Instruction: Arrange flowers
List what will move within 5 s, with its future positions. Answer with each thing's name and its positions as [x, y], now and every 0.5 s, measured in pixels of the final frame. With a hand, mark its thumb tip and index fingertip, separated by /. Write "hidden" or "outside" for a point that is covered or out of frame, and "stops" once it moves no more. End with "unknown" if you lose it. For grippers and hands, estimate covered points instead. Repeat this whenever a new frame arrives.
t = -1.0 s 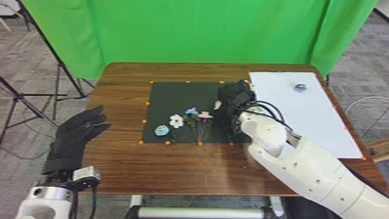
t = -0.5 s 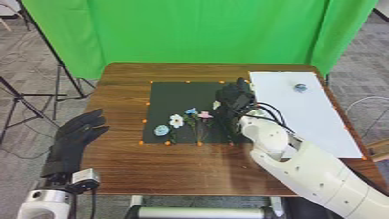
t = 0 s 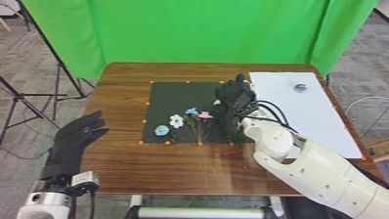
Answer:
left hand: [109, 130]/[104, 122] [111, 130]/[106, 123] [111, 127]/[107, 119] [111, 121]/[106, 113] [110, 115]/[105, 108] [110, 113]/[105, 105] [109, 112]/[104, 104] [108, 111]/[103, 103] [108, 112]/[103, 104] [108, 112]/[103, 104] [103, 116]/[98, 109]
right hand: [214, 113]/[216, 93] [244, 96]/[247, 80] [282, 85]/[280, 78] [300, 83]/[293, 79] [310, 80]/[300, 77] [312, 82]/[301, 80] [308, 88]/[298, 87] [305, 93]/[295, 94] [301, 96]/[293, 96] [296, 99]/[292, 98] [290, 102]/[285, 100]

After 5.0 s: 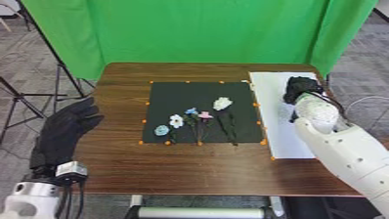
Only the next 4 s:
left hand: [103, 116]/[98, 109] [98, 123]/[93, 115] [99, 123]/[95, 115] [100, 123]/[96, 115] [99, 124]/[96, 117] [100, 127]/[96, 120] [103, 129]/[98, 122] [102, 126]/[97, 119] [103, 125]/[98, 118]
right hand: [290, 102]/[285, 100] [260, 107]/[256, 104] [251, 118]/[246, 115] [249, 122]/[242, 119] [247, 119]/[239, 116] [256, 118]/[247, 110] [276, 119]/[267, 102] [278, 118]/[269, 100] [278, 116]/[270, 98]

